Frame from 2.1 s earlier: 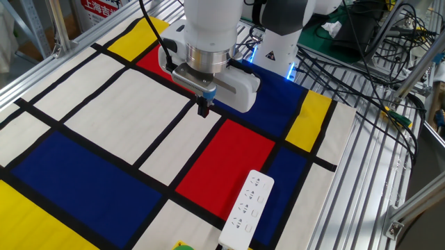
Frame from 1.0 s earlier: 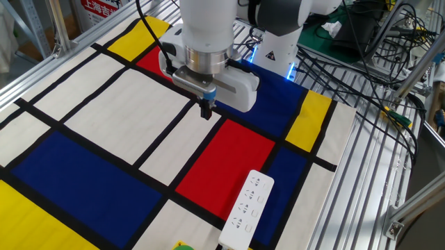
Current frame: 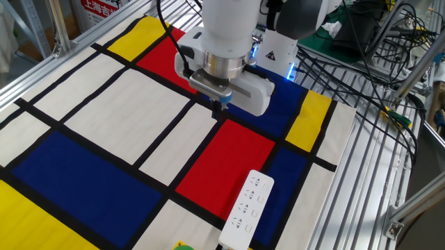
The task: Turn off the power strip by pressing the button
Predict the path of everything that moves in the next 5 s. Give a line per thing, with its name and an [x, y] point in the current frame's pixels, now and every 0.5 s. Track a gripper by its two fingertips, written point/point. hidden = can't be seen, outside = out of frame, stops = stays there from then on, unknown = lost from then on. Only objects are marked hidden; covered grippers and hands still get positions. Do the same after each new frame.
gripper: [217, 118]/[217, 118] [222, 119]/[222, 119] [222, 121]/[222, 121] [222, 122]/[222, 122] [222, 124]/[222, 124] [223, 124]/[223, 124] [223, 123]/[223, 123] [224, 123]/[224, 123] [225, 123]/[225, 123] [225, 124]/[225, 124] [227, 126]/[227, 126]

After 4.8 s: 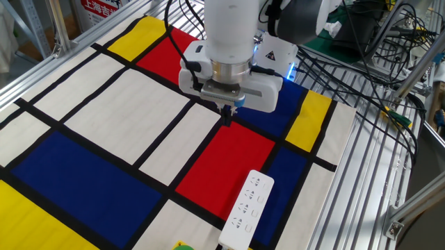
gripper: [226, 125]/[226, 125] [229, 128]/[229, 128] [242, 134]/[242, 134] [261, 139]/[261, 139] [271, 147]/[271, 147] [273, 153]/[273, 153] [268, 156]/[268, 156] [269, 156]/[269, 156] [267, 158]/[267, 158] stops

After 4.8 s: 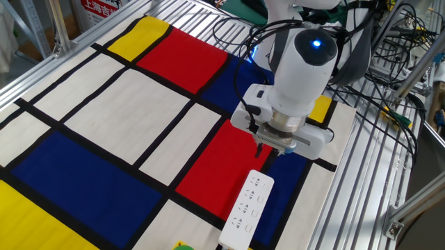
gripper: [265, 159]/[265, 159] [265, 159]/[265, 159] [248, 153]/[279, 166] [245, 162]/[275, 175] [238, 163]/[267, 176] [241, 167]/[269, 182] [239, 169]/[267, 185] stops

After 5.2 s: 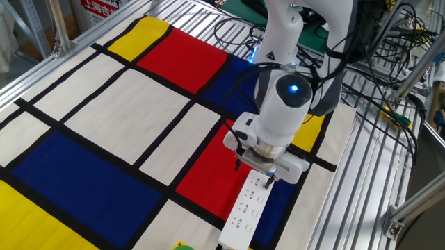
gripper: [238, 171]/[265, 186] [238, 173]/[265, 188] [238, 173]/[265, 188] [240, 167]/[268, 182] [241, 167]/[270, 181] [242, 165]/[272, 179] [239, 160]/[270, 174] [232, 153]/[264, 168] [227, 148]/[260, 162] [218, 137]/[252, 152] [208, 132]/[242, 148]

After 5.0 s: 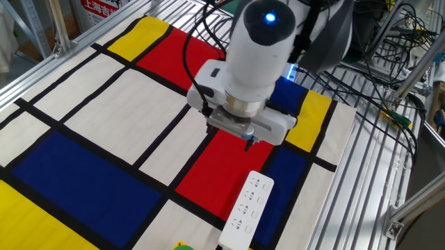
gripper: [210, 133]/[243, 148] [202, 129]/[235, 144] [199, 125]/[230, 142] [198, 123]/[228, 142] [198, 123]/[228, 141] [198, 124]/[228, 141] [198, 124]/[228, 141] [198, 124]/[228, 141] [211, 132]/[211, 132] [206, 125]/[206, 125] [202, 119]/[202, 119]

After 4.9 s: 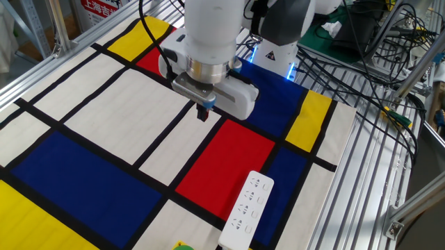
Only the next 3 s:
gripper: [202, 119]/[202, 119] [196, 108]/[196, 108] [196, 106]/[196, 106] [195, 105]/[195, 105] [196, 92]/[196, 92] [204, 87]/[204, 87] [205, 85]/[205, 85]

